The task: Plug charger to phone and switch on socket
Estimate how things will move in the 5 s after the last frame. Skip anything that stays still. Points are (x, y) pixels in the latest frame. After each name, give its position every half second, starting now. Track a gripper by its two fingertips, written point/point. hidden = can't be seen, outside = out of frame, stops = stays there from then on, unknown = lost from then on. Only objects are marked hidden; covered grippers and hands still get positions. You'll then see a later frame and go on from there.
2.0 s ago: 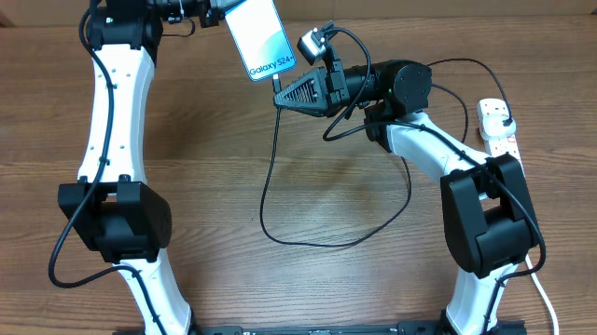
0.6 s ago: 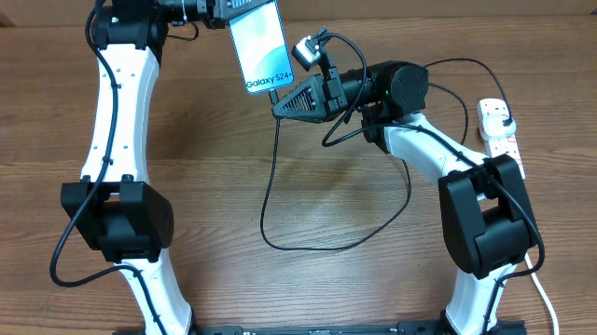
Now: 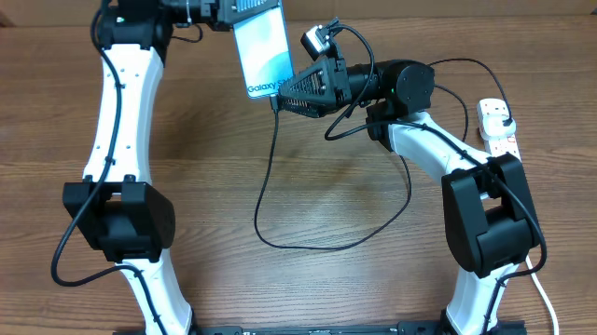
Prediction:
Galaxy smartphone with blue screen: (263, 50) (218, 41) (220, 41) (242, 52) (286, 106) (309, 142) (310, 166) (307, 175) (305, 184) (300, 192) (300, 192)
robot's left gripper: outside outside outside (251, 13)/(251, 13) (300, 80)/(300, 80) (319, 118)/(320, 118) (316, 142)/(317, 142) (312, 159)/(313, 158) (310, 163)/(311, 162) (306, 170)/(308, 169) (301, 171)/(307, 169)
robot's right gripper: (282, 89)/(275, 100) (291, 73)/(288, 95) (319, 87)/(327, 120) (350, 106)/(378, 133) (372, 101)/(406, 126) (373, 106)/(408, 131) (373, 108)/(408, 133) (374, 110)/(410, 134) stops

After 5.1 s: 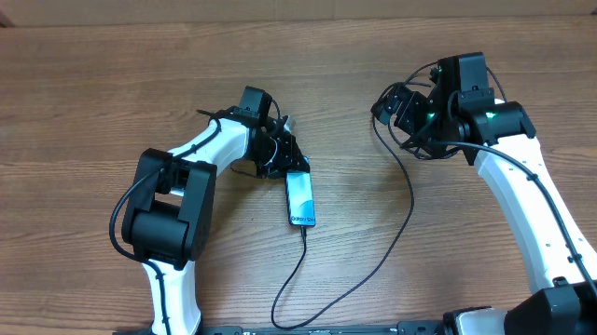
robot's left gripper: (301, 172)/(308, 169) (301, 172)/(311, 168) (298, 173)/(313, 168) (295, 173)/(317, 165) (290, 172)/(323, 160) (279, 170)/(314, 160) (227, 152)/(271, 147) (200, 118)/(254, 111) stops
robot's right gripper: (376, 111)/(412, 135) (376, 111)/(412, 135) (376, 111)/(412, 135) (376, 112)/(412, 136) (376, 112)/(413, 137) (377, 113)/(413, 137) (379, 113)/(415, 137) (379, 113)/(416, 137) (380, 113)/(417, 138) (473, 107)/(505, 140) (512, 100)/(542, 131)

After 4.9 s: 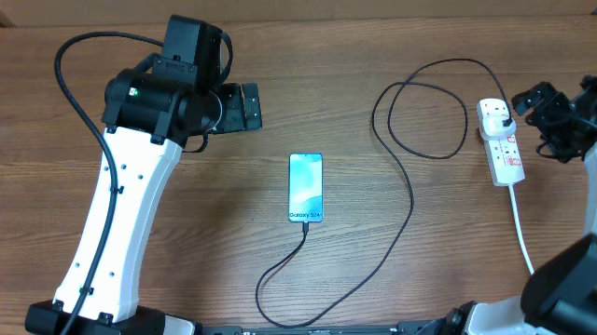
robot's right gripper: (515, 100)/(545, 133) (499, 109)/(528, 137) (487, 111)/(515, 135) (485, 112)/(513, 135) (480, 111)/(508, 133) (480, 110)/(508, 133) (486, 103)/(512, 127) (489, 113)/(517, 138) (485, 111)/(513, 135) stops

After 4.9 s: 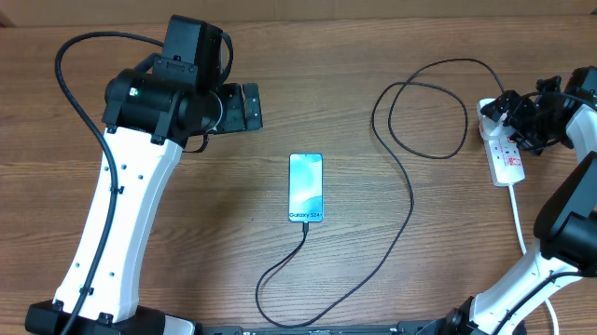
robot's right gripper: (484, 111)/(511, 135) (482, 111)/(508, 134) (485, 109)/(511, 133) (485, 114)/(513, 138) (481, 112)/(511, 133) (483, 113)/(515, 134) (479, 114)/(510, 134) (477, 115)/(510, 135) (477, 117)/(509, 138) (480, 117)/(510, 143) (511, 103)/(546, 135)

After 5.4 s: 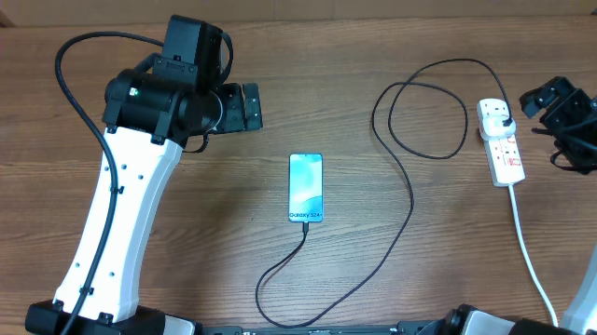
robot's left gripper: (200, 118)/(254, 111) (200, 118)/(254, 111) (200, 118)/(254, 111) (198, 109)/(252, 103) (190, 100)/(243, 94) (114, 141)/(174, 136) (135, 176)/(194, 176) (156, 197)/(206, 195) stops

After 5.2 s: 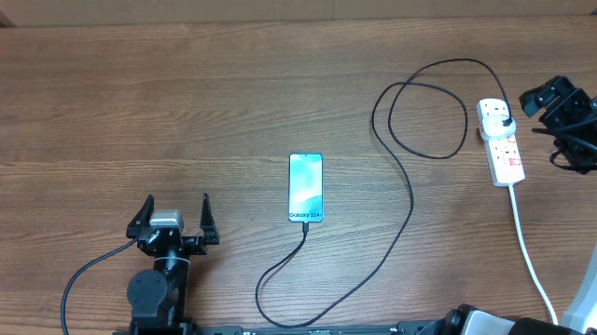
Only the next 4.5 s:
robot's right gripper: (525, 100)/(560, 139) (530, 73)/(572, 103) (451, 158)/(491, 156) (441, 180)/(476, 193) (454, 180)/(494, 191) stops

